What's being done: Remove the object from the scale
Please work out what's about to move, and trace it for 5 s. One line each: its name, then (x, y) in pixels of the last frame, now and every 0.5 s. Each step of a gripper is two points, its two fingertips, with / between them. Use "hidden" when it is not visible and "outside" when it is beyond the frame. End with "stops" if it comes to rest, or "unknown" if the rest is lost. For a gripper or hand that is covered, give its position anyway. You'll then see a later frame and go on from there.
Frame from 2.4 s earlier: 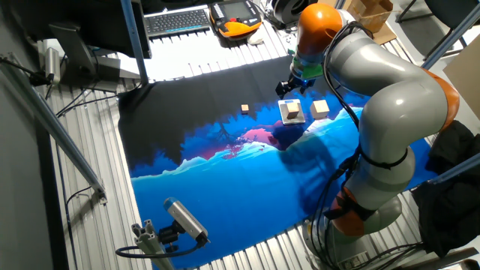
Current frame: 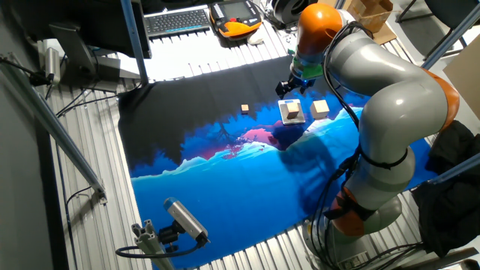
gripper: (281, 97)/(300, 92) (281, 97)/(299, 93) (285, 97)/(295, 95) (289, 97)/(291, 96) (290, 97)/(290, 97) (290, 97)/(290, 97) (290, 96)/(290, 96) (290, 96)/(290, 96) (290, 96)/(290, 96) (293, 97)/(301, 96) (298, 98)/(313, 95)

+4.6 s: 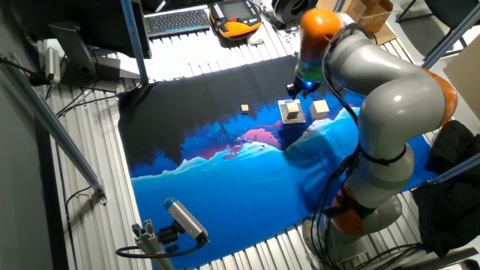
gripper: (294, 98)/(302, 97) (300, 97)/(315, 94) (313, 95)/(324, 93) (319, 94)/(324, 93) (322, 93)/(322, 93) (320, 93)/(327, 93) (317, 95)/(331, 94) (312, 99)/(330, 97) (312, 101)/(330, 100) stops

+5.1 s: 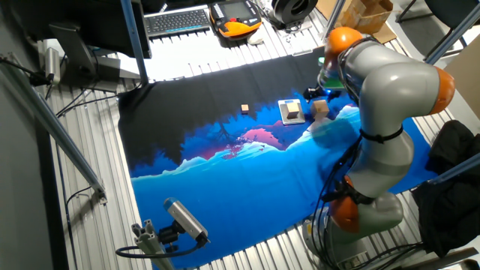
gripper: (307, 101)/(326, 100) (300, 99)/(319, 99) (299, 98)/(318, 98) (300, 99)/(317, 98) (304, 100)/(312, 98) (307, 100)/(308, 100) (299, 100)/(304, 100) (289, 104)/(302, 104) (284, 104)/(302, 105) (282, 106)/(301, 107) (283, 108)/(297, 107)

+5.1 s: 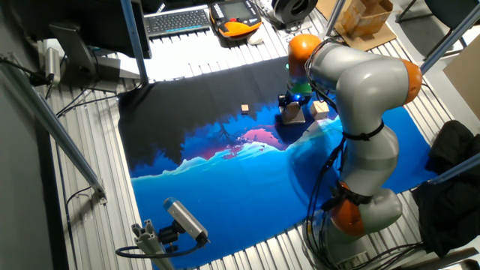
medium wooden cube: (293, 110) (295, 108) (303, 103) (310, 98) (312, 94) (313, 90) (313, 90) (313, 92) (311, 95) stops
gripper: (284, 108)/(297, 107) (286, 107)/(296, 105) (296, 102)/(306, 99) (304, 97)/(313, 94) (306, 92)/(315, 89) (307, 87)/(316, 85) (306, 88)/(315, 85) (306, 90)/(315, 88) (305, 94)/(314, 91) (303, 93)/(315, 91) (301, 91)/(315, 89)

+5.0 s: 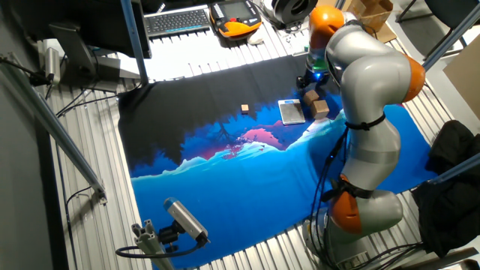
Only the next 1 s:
gripper: (301, 91)/(315, 89) (307, 94)/(314, 92) (308, 101)/(309, 100)

